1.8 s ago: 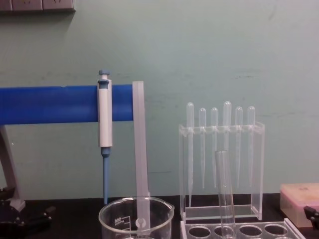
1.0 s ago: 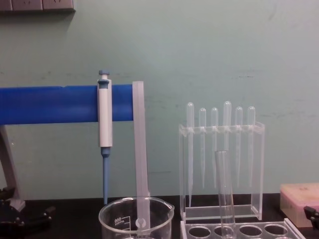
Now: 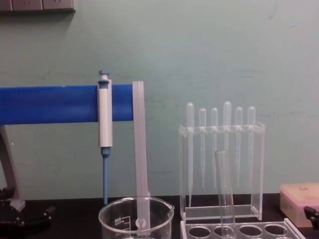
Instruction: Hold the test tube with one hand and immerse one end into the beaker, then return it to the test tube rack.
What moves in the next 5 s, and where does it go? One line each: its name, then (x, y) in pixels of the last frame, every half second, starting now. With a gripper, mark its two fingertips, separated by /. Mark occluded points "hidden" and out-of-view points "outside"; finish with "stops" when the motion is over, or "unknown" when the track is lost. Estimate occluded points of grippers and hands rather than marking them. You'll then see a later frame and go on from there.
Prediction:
glass test tube: (227, 213) (227, 213) (227, 213) (227, 213) (227, 213) (227, 213) (227, 213) (233, 188) (235, 154) (235, 151) (235, 149)
right black gripper: (307, 211)/(318, 200) (311, 212)/(318, 201) (314, 213)/(318, 202) (298, 207)/(318, 195) (266, 197)/(300, 186) (211, 185)/(246, 180) (199, 182)/(234, 176) (206, 146)/(224, 142) (209, 107)/(220, 104) (209, 103)/(220, 100) (209, 101)/(220, 98)

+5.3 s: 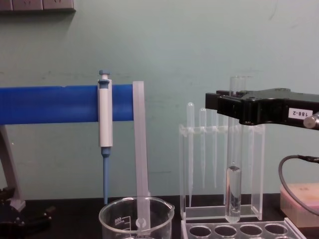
glass test tube: (235, 149) (235, 149) (235, 149) (230, 143) (180, 118) (132, 146) (138, 170) (135, 184) (140, 197) (142, 202) (142, 204)
right black gripper: (209, 101)/(219, 98) (209, 101)/(219, 98) (209, 101)/(219, 98) (203, 95)/(214, 91) (156, 67)/(167, 65) (105, 94)/(116, 92) (111, 124)/(123, 120) (107, 138)/(119, 133) (112, 154)/(124, 148) (114, 159)/(125, 153) (115, 161)/(126, 155)

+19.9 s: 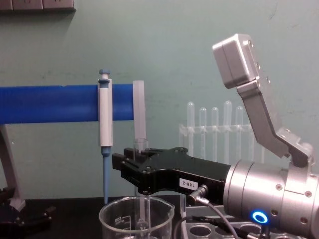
glass test tube: (143, 204) (143, 204) (143, 204) (145, 129) (176, 122) (209, 131) (228, 154) (229, 174) (232, 193) (230, 209) (224, 213)
right black gripper: (115, 161)/(127, 155) (115, 161)/(127, 155) (115, 161)/(127, 155) (118, 80)/(130, 77) (149, 73)/(160, 70) (182, 82)/(193, 79) (201, 107)/(211, 103) (202, 128)/(213, 123) (205, 148)/(215, 143) (203, 166)/(217, 160) (197, 171)/(225, 164)

